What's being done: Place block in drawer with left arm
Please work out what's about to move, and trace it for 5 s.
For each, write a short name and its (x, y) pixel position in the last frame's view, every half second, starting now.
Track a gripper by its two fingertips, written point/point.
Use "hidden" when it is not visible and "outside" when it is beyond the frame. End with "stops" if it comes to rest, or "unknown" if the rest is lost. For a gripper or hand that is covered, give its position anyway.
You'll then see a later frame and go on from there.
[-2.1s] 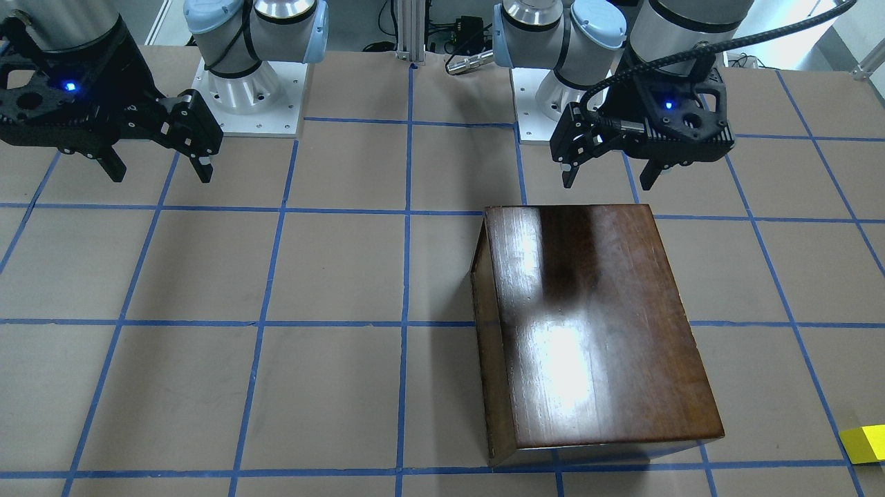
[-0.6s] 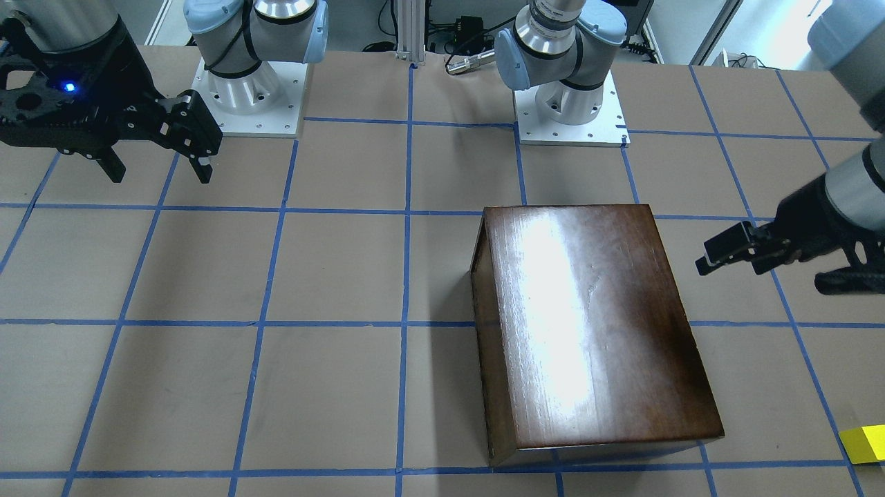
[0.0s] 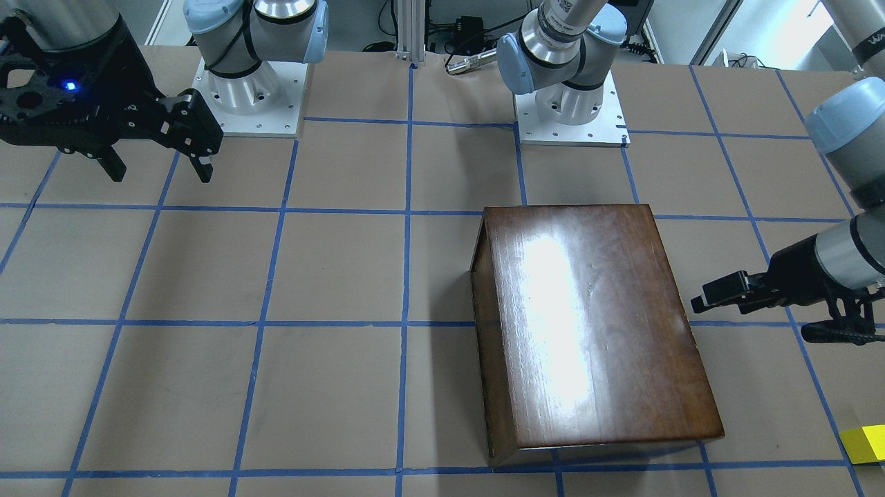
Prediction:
light wooden drawer with dark front: hidden hidden hidden hidden hidden hidden (655, 326) (672, 325) (689, 325) (701, 324) (711, 323)
robot's left gripper: (733, 310)/(692, 308) (725, 320)/(685, 317) (713, 322)/(675, 318) (708, 327)/(670, 323) (706, 327)/(668, 323) (718, 326)/(679, 323) (741, 322)/(704, 320) (759, 318)/(724, 316) (774, 314)/(742, 314) (784, 313)/(753, 314) (791, 313)/(759, 314)

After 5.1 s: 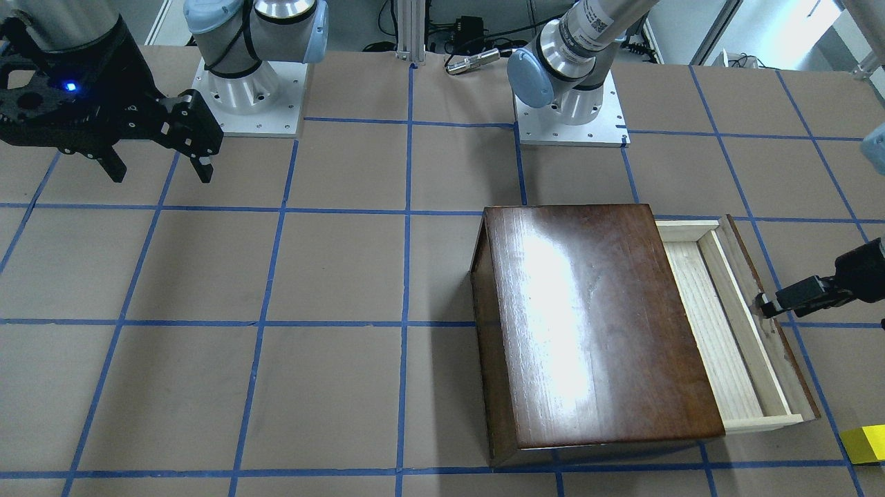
robot's left gripper: (792, 312)/(761, 314) (823, 309)/(790, 310) (881, 316)/(836, 310) outside/(855, 317) outside/(860, 330) outside/(872, 362) outside/(878, 385) outside/(874, 402) outside/(861, 409) outside/(853, 413) (882, 471)/(848, 417)

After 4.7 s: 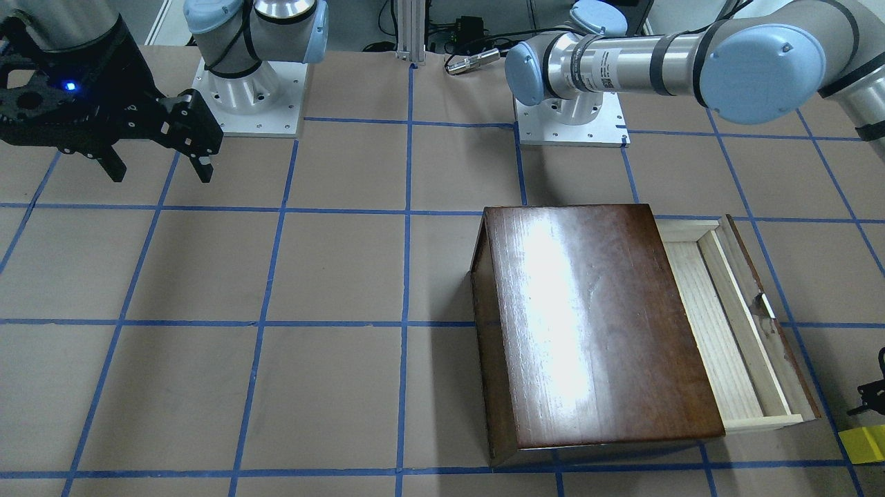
yellow block: (866, 443) (866, 443) (866, 443) (873, 417) (884, 381) (829, 351) (775, 320) (727, 295) (716, 301) stops
robot's left gripper: (884, 470)/(851, 416) (880, 470)/(848, 419) (869, 462)/(850, 431) (876, 458)/(856, 427) outside/(876, 372) (857, 346)/(837, 311) (765, 315)/(749, 280) (724, 317)/(712, 285) (714, 324)/(703, 293) (707, 323)/(697, 294) (706, 326)/(695, 292)

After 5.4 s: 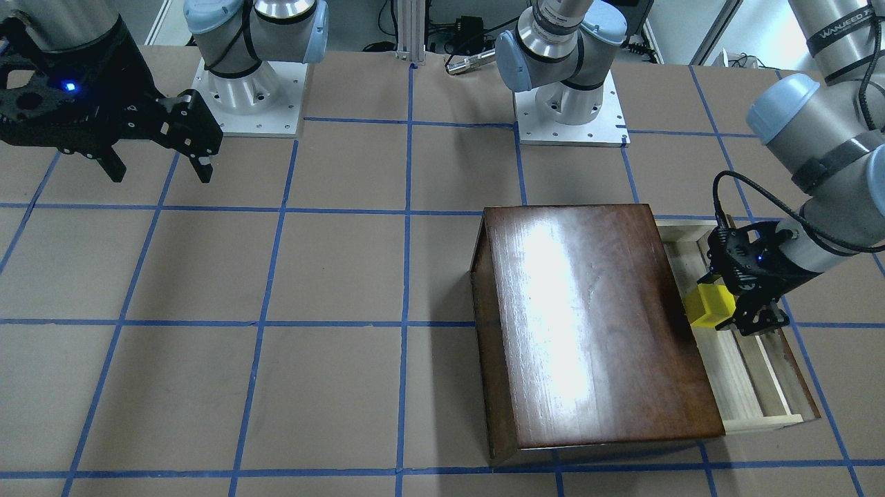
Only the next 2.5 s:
robot's left gripper: (716, 326)/(699, 285) (719, 294)/(693, 252) (678, 245)/(637, 210) (662, 212)/(605, 196) (648, 188)/(581, 188) (639, 183)/(573, 186)

